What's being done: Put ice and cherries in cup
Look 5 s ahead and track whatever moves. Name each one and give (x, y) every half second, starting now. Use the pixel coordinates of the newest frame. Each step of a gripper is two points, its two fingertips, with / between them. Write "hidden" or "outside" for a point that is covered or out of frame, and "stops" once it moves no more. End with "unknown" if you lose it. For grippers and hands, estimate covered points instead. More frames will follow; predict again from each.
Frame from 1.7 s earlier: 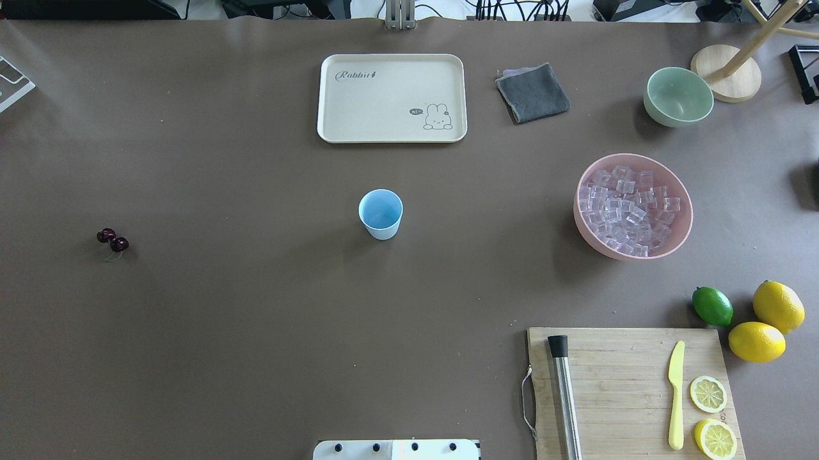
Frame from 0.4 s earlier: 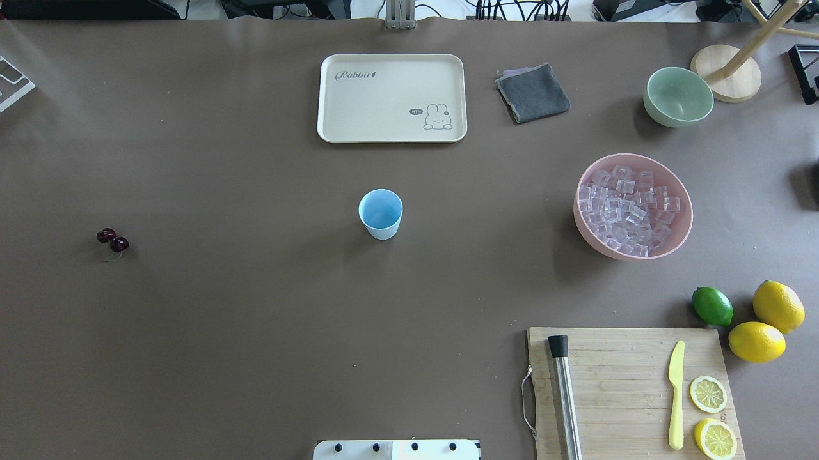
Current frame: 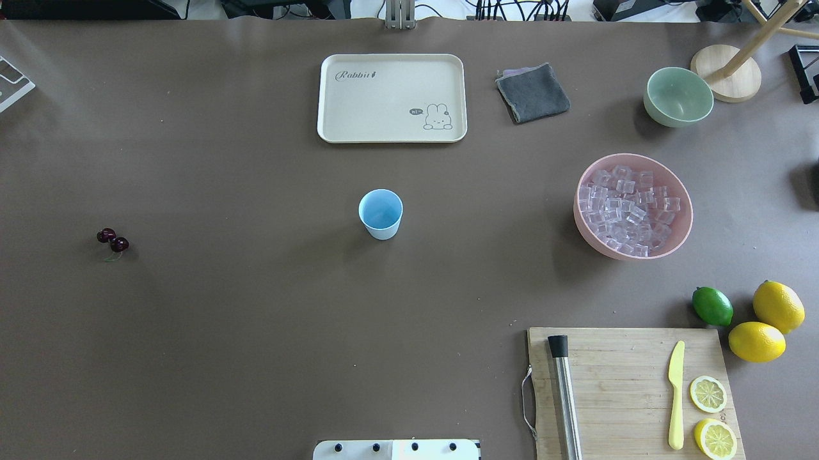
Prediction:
clear ice cube: (622, 229) (622, 229) (622, 229) (622, 229) (622, 229) (622, 228) (622, 227) (622, 225) (628, 212) (632, 184) (611, 133)
robot's right gripper: (803, 98)/outside (750, 85)/(798, 68) (650, 120)/(695, 106) (623, 181)/(665, 165) (617, 212)/(656, 196) (617, 225)/(652, 210) (614, 227)/(643, 214) (619, 229)/(645, 217) (622, 222)/(633, 217) (632, 193)/(644, 188) (611, 131)/(624, 126)

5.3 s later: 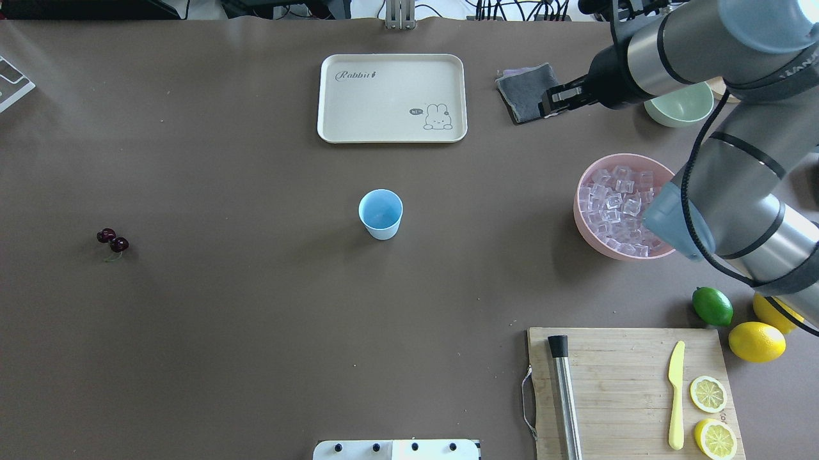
clear ice cube: (544, 107) (435, 148) (372, 191) (356, 199) (354, 203) (361, 210) (379, 220) stops
robot's right gripper: (538, 111)/(552, 107) (436, 143)/(451, 139) (387, 182)/(401, 178) (373, 190)/(387, 185) (371, 196)/(387, 191) (360, 190)/(404, 176) (437, 140)/(486, 129) (544, 115)/(593, 109) (624, 137)/(673, 127) (617, 160)/(664, 148) (591, 193)/(635, 177)

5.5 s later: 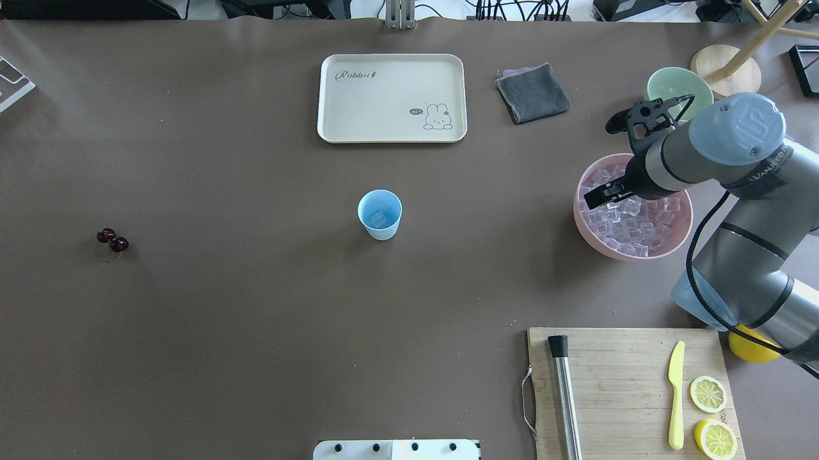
clear ice cube: (598, 207) (598, 207) (601, 206) (605, 203) (608, 184) (612, 151) (567, 116) (466, 132) (397, 167) (357, 188) (345, 197)
robot's right gripper: (591, 203)/(634, 187) (595, 209)/(635, 193) (599, 211)/(635, 197) (607, 207)/(619, 202) (613, 203)/(625, 198) (627, 164)/(639, 161) (567, 118)/(580, 117) (467, 138)/(481, 138) (397, 178)/(411, 178) (373, 190)/(387, 189) (366, 193)/(379, 192)

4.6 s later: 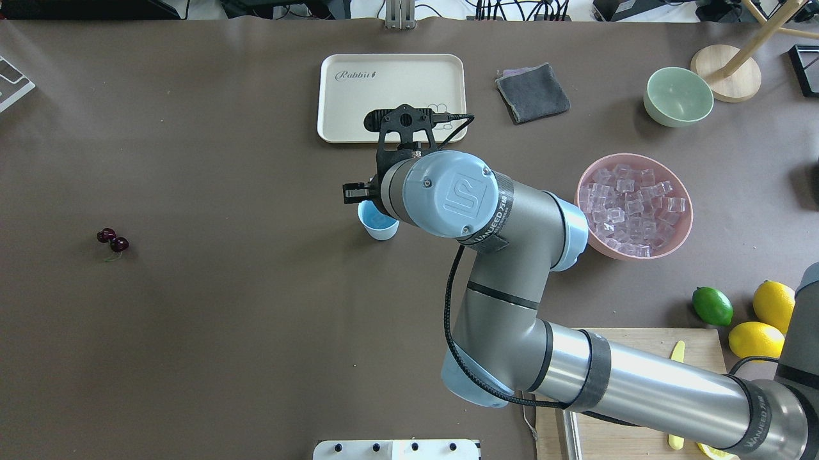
clear ice cube: (348, 193) (346, 198) (348, 203) hidden (383, 218) stops
robot's right gripper: (369, 189)/(383, 188) (367, 194)/(380, 193) (367, 200)/(384, 198) (361, 188)/(411, 183) (474, 157)/(523, 150) (577, 161)/(627, 157) (605, 191)/(655, 186) (596, 210)/(642, 203) (593, 218)/(632, 212) (598, 221)/(632, 215) (604, 218)/(622, 216)

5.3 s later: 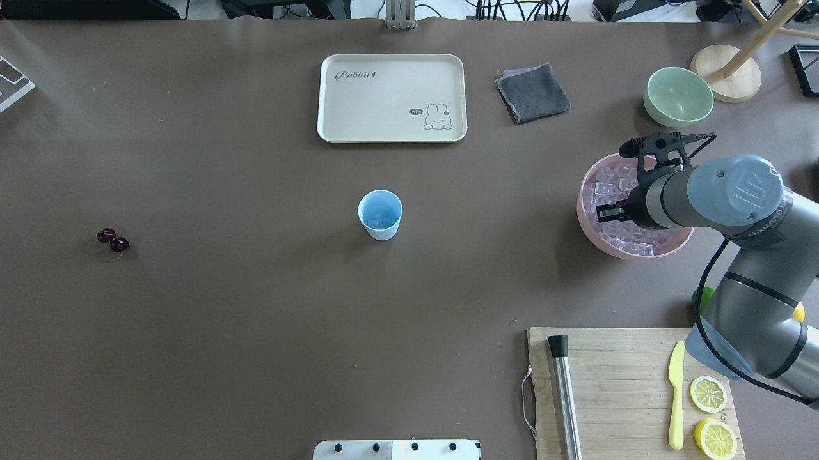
clear ice cube: (600, 213) (607, 187) (560, 137) (473, 126) (405, 150) (365, 173) (358, 204) (373, 210) (380, 213) stops
robot's left gripper: outside outside outside outside outside outside outside outside outside outside (26, 92)/(79, 97)
robot's right gripper: (605, 214)/(622, 212) (612, 192)/(629, 190) (553, 142)/(571, 140) (467, 128)/(485, 125) (409, 150)/(427, 146) (379, 168)/(396, 163) (370, 196)/(387, 191) (360, 201)/(399, 189) (396, 160)/(444, 147) (543, 81)/(588, 67) (665, 76)/(710, 59)

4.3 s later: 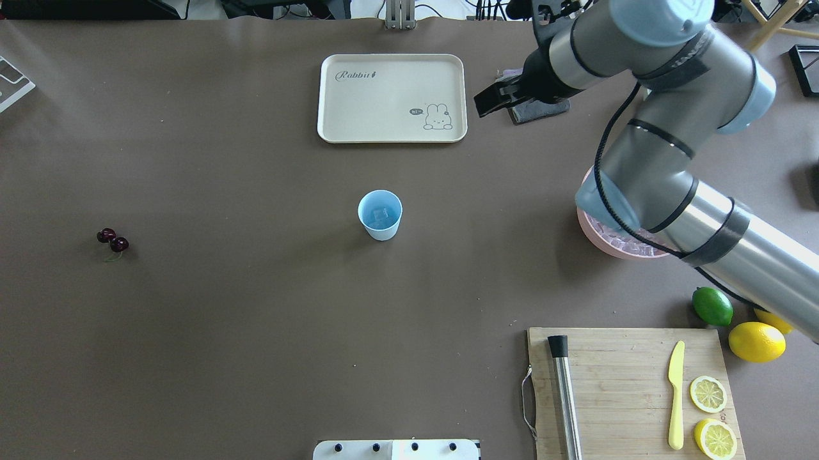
robot's left gripper: outside outside/(41, 72) (69, 129)/(118, 137) (71, 151)/(112, 169) (65, 174)/(104, 193) (76, 195)/(108, 210) (90, 208)/(120, 222) (98, 223)/(126, 237) (101, 230)/(127, 244) (106, 233)/(129, 246) (111, 236)/(126, 245)
robot's right gripper: (478, 111)/(524, 98) (640, 70)/(684, 53) (681, 81)/(727, 64) (686, 80)/(733, 63) (685, 73)/(733, 55) (683, 68)/(730, 49) (685, 67)/(733, 47) (690, 66)/(740, 47) (697, 70)/(748, 50) stops

